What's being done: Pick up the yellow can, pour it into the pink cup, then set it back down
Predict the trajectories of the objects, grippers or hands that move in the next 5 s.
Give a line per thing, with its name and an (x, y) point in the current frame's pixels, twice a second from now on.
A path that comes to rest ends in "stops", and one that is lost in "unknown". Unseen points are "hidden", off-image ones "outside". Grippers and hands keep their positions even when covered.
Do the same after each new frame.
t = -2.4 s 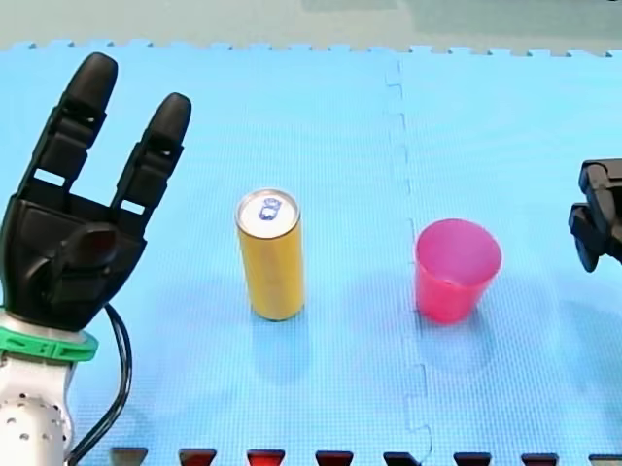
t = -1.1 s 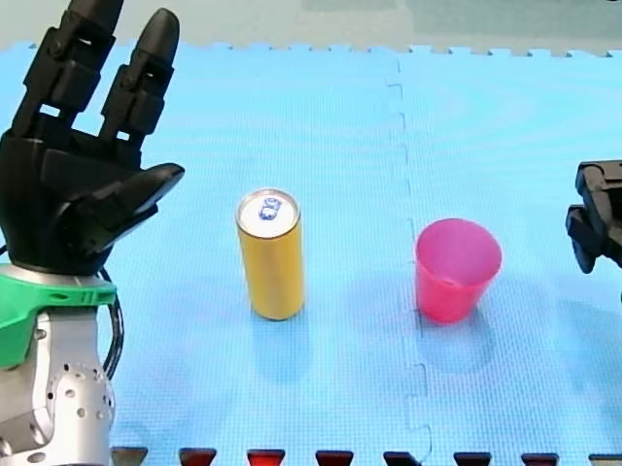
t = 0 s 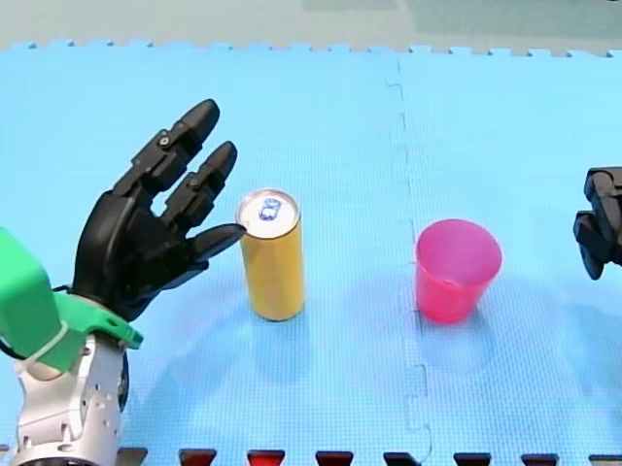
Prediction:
yellow can: (272, 255) (272, 255) (272, 255) (272, 255) (272, 255) (272, 255) (272, 255) (272, 255) (275, 253) (278, 239) (266, 240)
robot's left hand: (234, 179) (238, 191) (230, 201) (246, 214) (263, 232) (269, 245) (274, 252) (281, 251) (290, 237) (301, 234) (289, 238)
robot's right hand: (568, 212) (575, 213) (580, 214) (582, 216) (583, 218) (585, 217) (586, 218) (586, 220) (584, 222) stops

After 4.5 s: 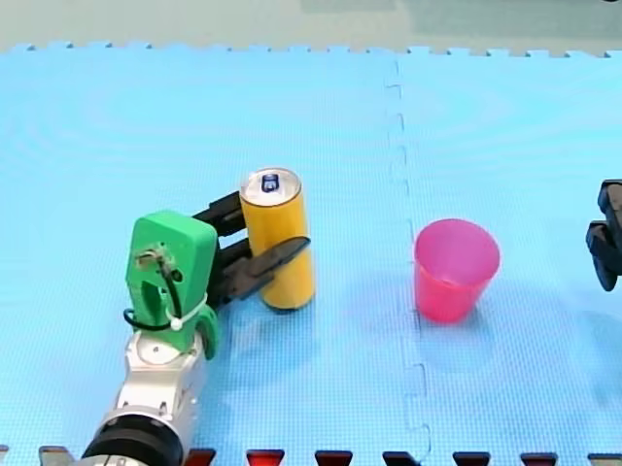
yellow can: (278, 239) (266, 240) (263, 232) (296, 180) (317, 163) (339, 151) (362, 142) (389, 139) (406, 151) (409, 151) (399, 147)
robot's left hand: (301, 234) (289, 238) (287, 227) (313, 178) (330, 170) (344, 155) (361, 151) (381, 150) (395, 160) (390, 156) (389, 156)
robot's right hand: (581, 223) (581, 223) (578, 222) (567, 219) (560, 218) (553, 220) (549, 222) (541, 223) (516, 212) (516, 212) (520, 219)

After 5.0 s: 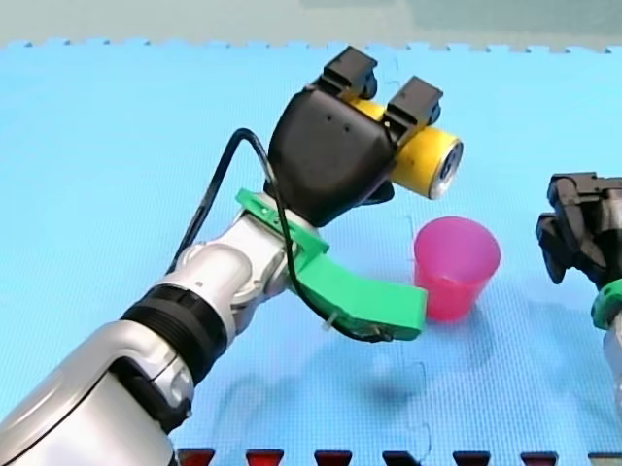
yellow can: (398, 147) (402, 150) (406, 148) (377, 135) (361, 134) (356, 149) (329, 163) (301, 175) (284, 188) (264, 198) (256, 208)
robot's left hand: (388, 155) (387, 157) (387, 156) (381, 141) (374, 133) (371, 156) (341, 160) (324, 176) (305, 187) (285, 198) (274, 206)
robot's right hand: (524, 219) (540, 225) (535, 220) (542, 224) (545, 223) (548, 222) (557, 222) (563, 220) (566, 220) (569, 221) (579, 224)

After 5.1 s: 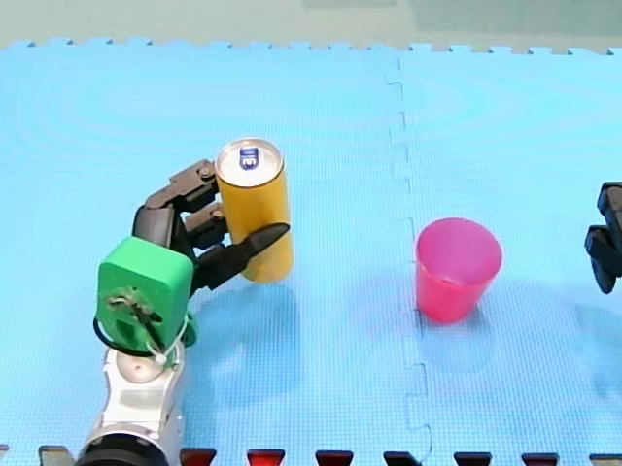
yellow can: (257, 210) (257, 222) (267, 245) (270, 249) (272, 251) (265, 258) stops
robot's left hand: (277, 207) (278, 216) (285, 239) (288, 245) (291, 248) (287, 259) (282, 260) (258, 245) (265, 242) (244, 240) (216, 262)

